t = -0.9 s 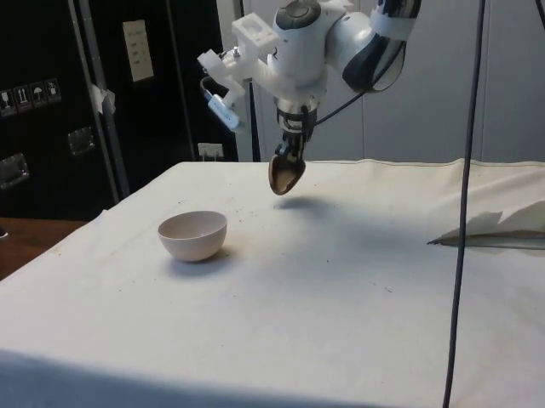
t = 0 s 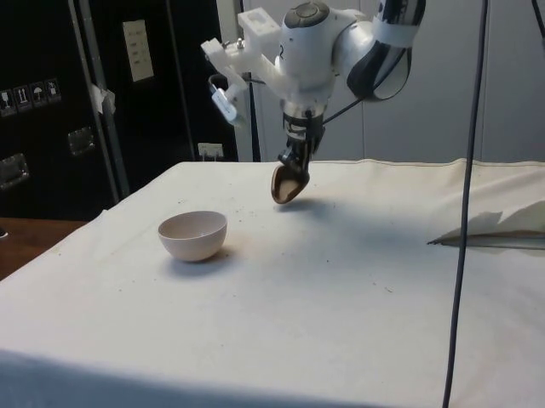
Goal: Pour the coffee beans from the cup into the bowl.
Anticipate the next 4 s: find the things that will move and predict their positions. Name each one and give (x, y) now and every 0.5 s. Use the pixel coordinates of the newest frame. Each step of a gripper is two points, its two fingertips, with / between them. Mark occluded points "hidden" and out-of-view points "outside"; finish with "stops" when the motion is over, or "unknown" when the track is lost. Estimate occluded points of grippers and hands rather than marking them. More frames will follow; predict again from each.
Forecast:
small brown cup: (290, 184) (290, 188) (287, 192) (284, 195) (281, 193) (282, 190) (289, 195) (292, 201) (292, 201)
robot gripper: (296, 177)/(301, 174) (298, 182)/(303, 180) (298, 189)/(304, 186) (296, 193)/(302, 191) (293, 192)/(299, 190) (295, 189)/(301, 188) (297, 191)/(311, 189) (290, 192)/(326, 184) (278, 180)/(316, 170)

